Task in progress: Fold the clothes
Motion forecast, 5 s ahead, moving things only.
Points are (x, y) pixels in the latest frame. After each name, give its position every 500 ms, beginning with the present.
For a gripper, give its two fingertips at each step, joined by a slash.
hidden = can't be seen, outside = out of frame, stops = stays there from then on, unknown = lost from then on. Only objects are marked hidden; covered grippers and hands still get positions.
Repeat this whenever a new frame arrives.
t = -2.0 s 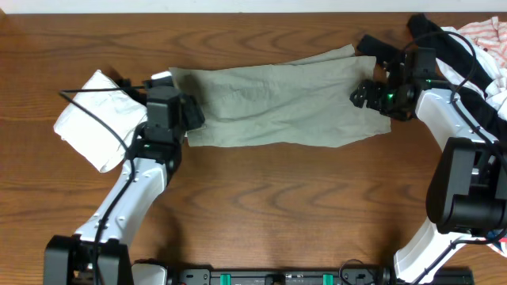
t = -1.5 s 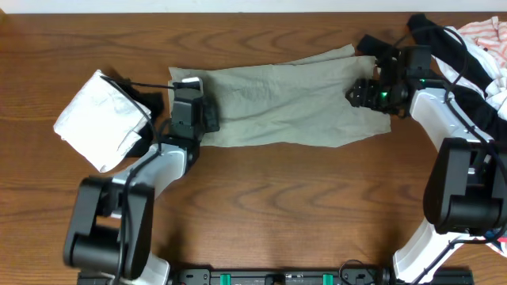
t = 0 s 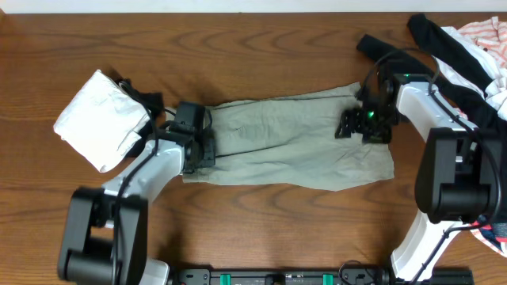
robot's left gripper: (201, 155)/(209, 154) (197, 128)/(211, 127) (196, 129)/(210, 128) (194, 129)/(209, 128) (197, 119)/(211, 119) (190, 117)/(208, 115) (177, 118)/(199, 115) (166, 110)/(189, 106) (179, 115)/(191, 112) (186, 116)/(186, 115) (188, 116)/(189, 116)
robot's right gripper: (338, 134)/(363, 139) (354, 85)/(389, 81) (353, 95)/(369, 91) (349, 88)/(369, 82) (345, 92)/(364, 87) (342, 92)/(358, 88) (345, 94)/(355, 91) (345, 95)/(355, 92) (346, 96)/(354, 94) (350, 95)/(350, 95) (369, 101)/(369, 101)

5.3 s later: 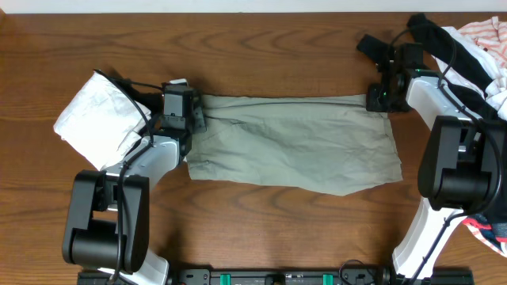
robot's left gripper: (188, 112)/(189, 111) (186, 106)/(198, 104) (180, 117)/(195, 115) (205, 140)/(218, 139) (199, 156)/(218, 156) (200, 158)/(214, 157) (200, 168)/(221, 166) (211, 170)/(211, 170) (192, 172)/(193, 172) (172, 163)/(187, 161) (177, 140)/(195, 136)
robot's right gripper: (376, 104)/(376, 104) (374, 102)/(394, 104) (379, 110)/(402, 111) (367, 130)/(385, 131) (365, 136)/(383, 136) (366, 136)/(383, 136) (366, 136)/(383, 136) (366, 136)/(383, 136) (362, 138)/(378, 138) (360, 137)/(384, 137) (382, 126)/(416, 131)

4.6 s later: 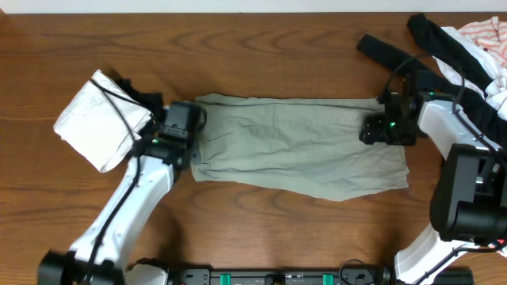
khaki green shorts: (302, 145) (302, 145) (304, 145) (307, 146) (309, 146) (331, 139) (311, 140) (262, 147) (267, 145) (298, 139) (331, 136)
robot's left gripper: (170, 148)/(188, 145) (178, 139)/(196, 136) (178, 139)/(196, 136) (178, 139)/(196, 136) (178, 139)/(196, 136) (177, 139)/(195, 136) (142, 142)/(159, 134) (142, 142)/(159, 134) (147, 142)/(164, 134) stops
robot's right gripper: (362, 137)/(389, 138) (388, 130)/(422, 136) (380, 144)/(410, 151) (374, 148)/(384, 150) (386, 150)/(386, 150) (426, 113)/(426, 113) (342, 108)/(342, 108) (266, 131)/(266, 131) (284, 121)/(284, 121) (375, 100)/(375, 100) (431, 105)/(431, 105)

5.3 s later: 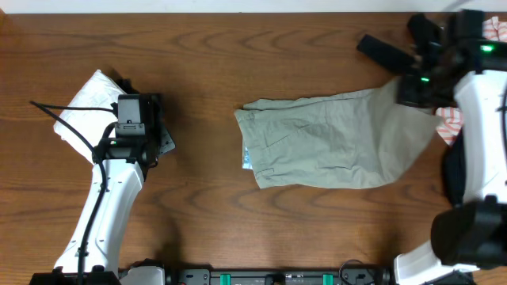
khaki green shorts: (335, 138) (306, 140) (292, 139) (290, 142) (290, 148) (290, 149) (292, 146) (296, 129) (299, 127) stops
robot's left gripper: (148, 142)/(165, 134) (148, 142)/(165, 134) (148, 142)/(165, 134) (159, 133)/(178, 126) (208, 92)/(228, 93) (248, 86)/(265, 92) (250, 115)/(263, 116) (260, 139)/(266, 138) (244, 120)/(259, 119) (239, 109)/(258, 109) (239, 109)/(258, 109)
robot's right gripper: (393, 96)/(393, 96) (278, 124)/(278, 124) (259, 151)/(260, 151) (265, 105)/(282, 98) (294, 115)/(305, 111) (303, 149)/(313, 146) (302, 155)/(315, 152) (300, 126)/(327, 114) (303, 99)/(337, 82) (318, 134)/(330, 129) (325, 164)/(336, 159)

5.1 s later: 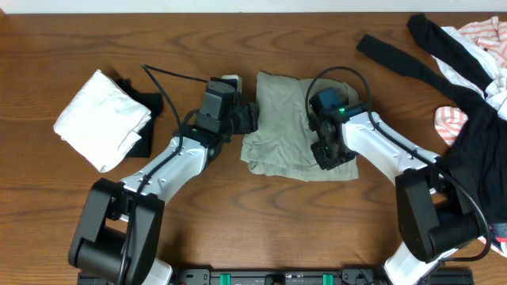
khaki green shorts: (302, 128) (302, 128) (302, 128) (303, 129) (312, 134) (293, 124) (250, 114) (206, 103) (161, 90) (131, 90) (125, 113)
robot's left gripper: (238, 109)/(260, 109) (243, 104)/(271, 109) (246, 111)/(273, 116) (262, 123)/(282, 128) (282, 135)/(285, 135) (266, 126)/(266, 126) (223, 112)/(224, 112) (189, 98)/(190, 97) (151, 75)/(152, 75) (100, 82)/(101, 82) (67, 103)/(78, 96)
robot's right gripper: (328, 162)/(336, 159) (320, 133)/(342, 125) (307, 143)/(325, 137) (307, 149)/(323, 144) (308, 150)/(323, 145) (312, 139)/(328, 135) (327, 123)/(348, 119) stops

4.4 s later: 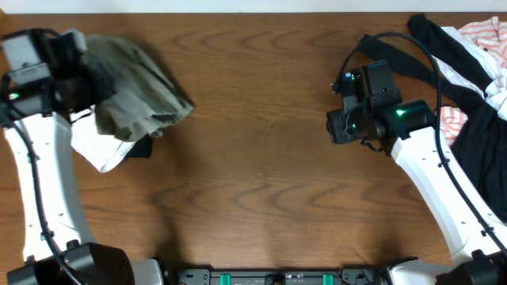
khaki green shorts: (132, 87) (126, 110) (121, 121) (118, 122) (117, 122) (113, 122) stops
robot's left gripper: (106, 80)/(107, 79) (72, 98)/(77, 94) (46, 117)/(66, 104) (59, 107)/(60, 106) (60, 129)/(60, 129) (61, 134)/(64, 132) (47, 139)/(65, 125) (42, 96)/(74, 77) (131, 74)/(169, 67) (139, 99)/(183, 101) (153, 163)/(194, 169)
robot's right gripper: (328, 126)/(348, 121) (328, 127)/(348, 122) (328, 127)/(349, 122) (329, 128)/(349, 123) (330, 132)/(350, 127) (330, 133)/(350, 129) (324, 126)/(352, 119) (315, 97)/(354, 88) (358, 78)/(399, 78) (384, 112)/(433, 114) (377, 173)/(422, 176)

